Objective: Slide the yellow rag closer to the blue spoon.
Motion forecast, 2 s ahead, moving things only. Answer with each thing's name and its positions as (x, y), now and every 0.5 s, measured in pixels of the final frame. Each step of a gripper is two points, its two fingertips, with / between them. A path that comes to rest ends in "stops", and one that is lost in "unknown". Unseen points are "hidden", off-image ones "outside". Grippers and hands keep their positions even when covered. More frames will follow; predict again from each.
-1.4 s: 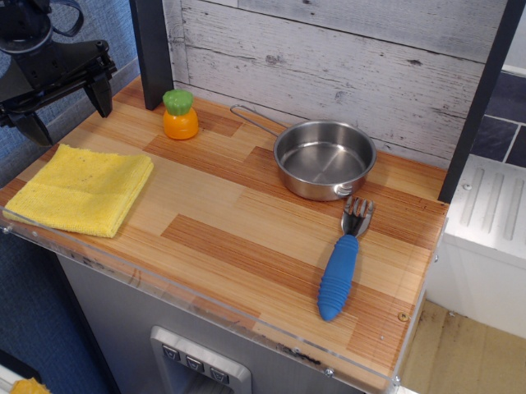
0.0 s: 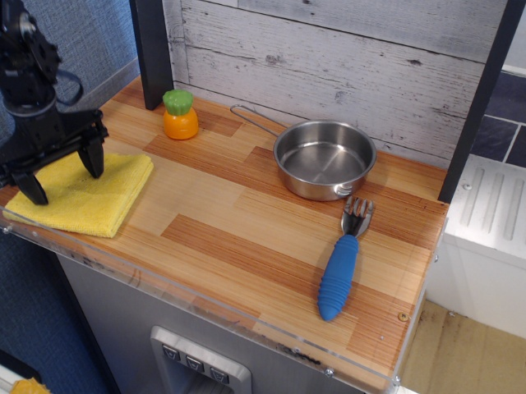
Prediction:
yellow rag: (82, 190) (93, 189) (141, 201) (218, 227) (241, 238)
black robot gripper: (43, 204)/(97, 177) (56, 206)/(107, 180) (103, 218)/(154, 192) (181, 245)/(237, 223) (203, 256)/(263, 235)

